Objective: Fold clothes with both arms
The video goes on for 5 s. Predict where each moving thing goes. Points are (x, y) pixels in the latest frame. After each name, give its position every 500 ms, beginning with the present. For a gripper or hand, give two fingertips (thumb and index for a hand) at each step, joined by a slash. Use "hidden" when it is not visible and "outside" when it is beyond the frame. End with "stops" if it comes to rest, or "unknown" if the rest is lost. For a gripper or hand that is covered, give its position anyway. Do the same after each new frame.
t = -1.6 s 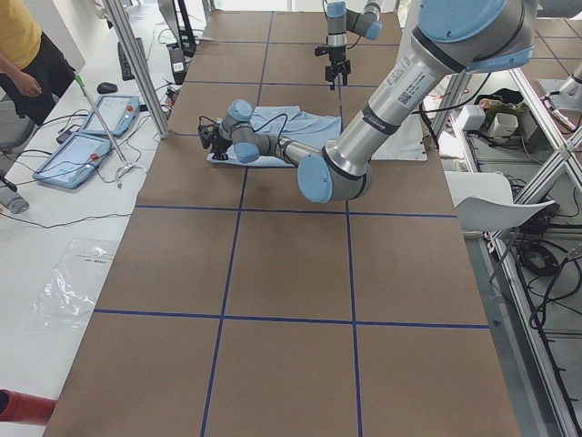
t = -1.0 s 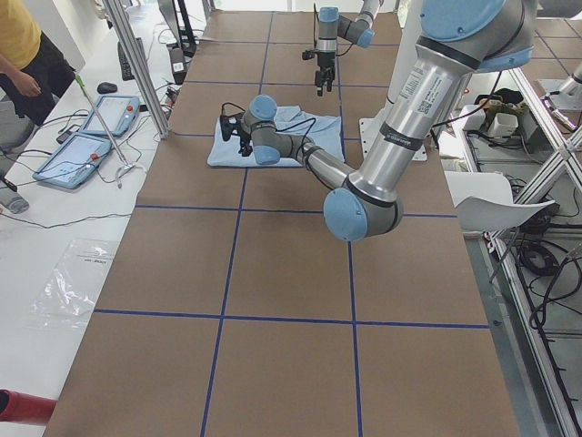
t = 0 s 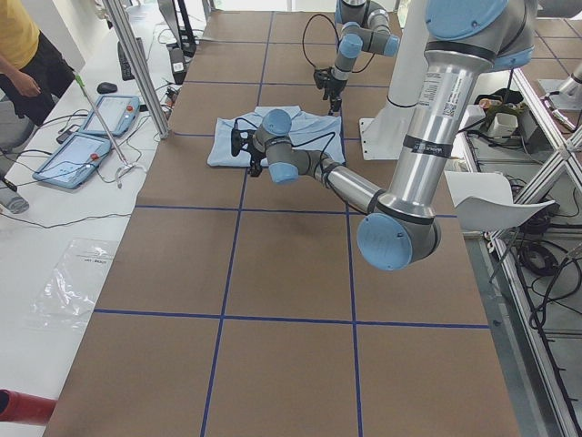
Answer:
robot's right gripper: (330, 115)/(325, 101) (329, 120)/(321, 105) (328, 127)/(319, 111) (327, 128)/(318, 112) (325, 126)/(316, 110) (322, 112)/(313, 97) (324, 99)/(315, 84) (315, 106)/(307, 91) (305, 118)/(298, 102) (298, 117)/(292, 102) (298, 111)/(290, 96)

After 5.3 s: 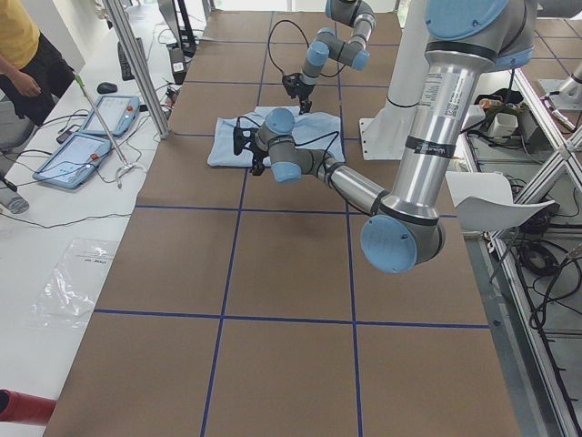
robot's right gripper: (300, 114)/(293, 99) (305, 119)/(298, 105) (303, 120)/(297, 104) (298, 110)/(291, 95) (303, 102)/(298, 88) (312, 111)/(315, 99) (324, 121)/(336, 114) (324, 122)/(339, 120) stops

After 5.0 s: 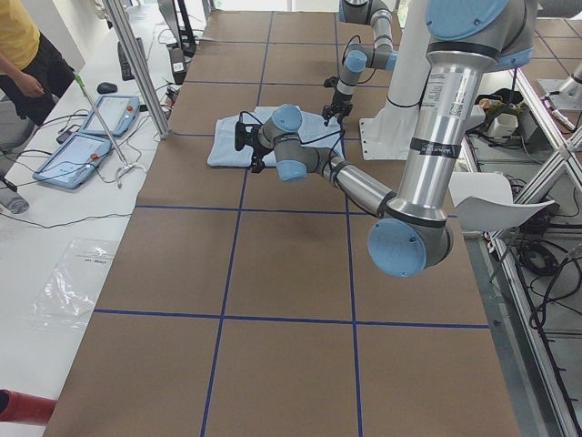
robot's left gripper: (249, 168)/(249, 145) (250, 169)/(250, 146) (251, 169)/(251, 145) (256, 167)/(253, 143) (298, 158)/(288, 138) (335, 162)/(322, 145) (346, 166)/(333, 150) (344, 164)/(336, 154) (340, 159)/(340, 159) (341, 144)/(341, 144) (343, 113)/(343, 113)
robot's right gripper: (326, 126)/(338, 124) (328, 126)/(337, 124) (332, 124)/(332, 124) (332, 124)/(333, 124) (332, 123)/(333, 123) (333, 123)/(333, 123) (332, 123)/(332, 123) (331, 123)/(332, 122) (331, 122)/(332, 122) (332, 115)/(332, 115) (329, 97)/(329, 97)

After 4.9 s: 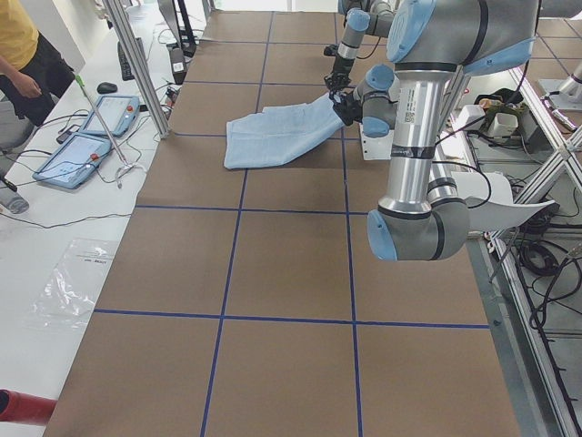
light blue shirt: (279, 133) (275, 133) (270, 135) (265, 137) stops
hand on the left: (40, 90)/(38, 96) (42, 90)/(40, 96) (43, 90)/(40, 96) (43, 91)/(41, 96) (44, 91)/(41, 97) (43, 92)/(40, 98) (43, 93)/(40, 98) (42, 92)/(40, 98) (41, 91)/(39, 98) (42, 83)/(40, 90) (43, 72)/(41, 79)
robot's left gripper: (345, 117)/(345, 117) (319, 106)/(318, 106) (280, 119)/(280, 119) (254, 131)/(254, 131) (236, 140)/(236, 140) (227, 154)/(226, 151) (221, 163)/(216, 148) (228, 164)/(225, 147) (225, 185)/(230, 163) (209, 230)/(224, 208) (220, 250)/(236, 226)
robot's right gripper: (331, 100)/(331, 100) (310, 90)/(311, 90) (284, 96)/(285, 96) (261, 110)/(261, 110) (243, 113)/(243, 113) (228, 114)/(235, 112) (215, 103)/(231, 97) (225, 84)/(238, 79) (241, 43)/(250, 38) (266, 19)/(268, 12) (280, 17)/(281, 9)

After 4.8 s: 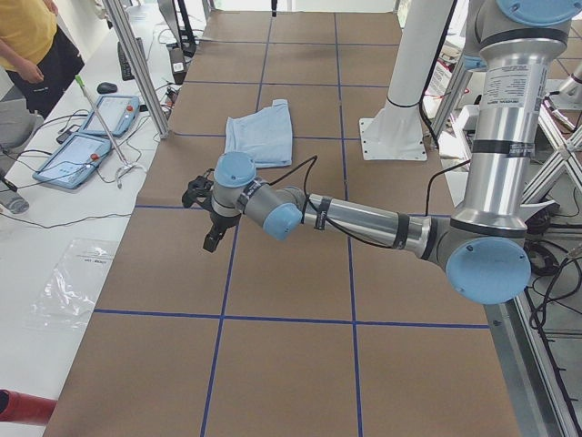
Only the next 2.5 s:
hand on the left: (43, 76)/(40, 82) (44, 68)/(42, 76) (46, 61)/(43, 69) (48, 62)/(45, 70) stops
robot's left gripper: (212, 246)/(227, 222) (227, 257)/(242, 231) (236, 273)/(249, 246) (236, 285)/(249, 256) stops
robot's right gripper: (274, 17)/(275, 9) (287, 18)/(288, 10) (294, 18)/(294, 10) stops

